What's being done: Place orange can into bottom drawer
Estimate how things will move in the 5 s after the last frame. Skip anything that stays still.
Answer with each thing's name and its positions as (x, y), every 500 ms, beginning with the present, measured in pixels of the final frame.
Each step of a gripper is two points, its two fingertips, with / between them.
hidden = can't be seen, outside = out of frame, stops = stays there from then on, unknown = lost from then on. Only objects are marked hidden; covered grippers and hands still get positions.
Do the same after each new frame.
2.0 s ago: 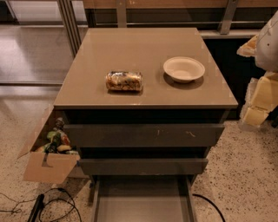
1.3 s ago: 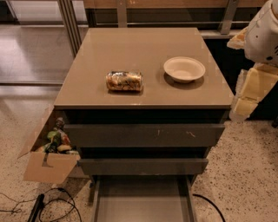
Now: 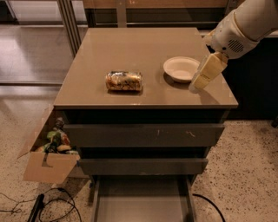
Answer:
robot gripper with yellow fingers: (193, 90)/(203, 39) (187, 90)/(199, 40) (171, 91)/(181, 42) (150, 93)/(157, 45) (139, 96)/(145, 50) (135, 99)/(140, 56) (132, 102)/(136, 63) (130, 104)/(134, 68) (127, 100)/(132, 75) (127, 98)/(132, 76) (128, 96)/(132, 77)

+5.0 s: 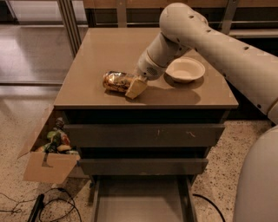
orange can: (121, 82) (124, 77) (132, 66) (143, 74) (153, 89) (163, 105) (173, 126) (180, 156) (177, 167) (175, 168) (167, 170)
robot gripper with yellow fingers: (128, 96)/(132, 77) (131, 91)/(136, 71) (141, 83)/(146, 60) (151, 93)/(158, 66) (161, 109)/(168, 80) (170, 126)/(176, 97) (179, 147)/(184, 117) (185, 176)/(190, 149) (180, 184)/(186, 161) (177, 184)/(183, 162) (170, 185)/(175, 163)

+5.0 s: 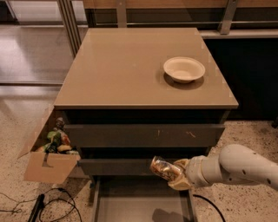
orange can: (167, 170) (164, 175) (161, 177) (157, 180) (151, 193) (146, 206) (142, 209) (144, 202) (143, 199) (138, 203) (136, 205)
robot gripper with yellow fingers: (170, 185)/(175, 163) (167, 190)/(172, 168) (164, 192)/(169, 171) (160, 194)/(165, 174) (156, 207)/(160, 187) (150, 219)/(155, 199) (146, 220)/(150, 202) (146, 214)/(151, 195) (146, 211)/(150, 193) (141, 214)/(145, 197) (139, 217)/(144, 199)

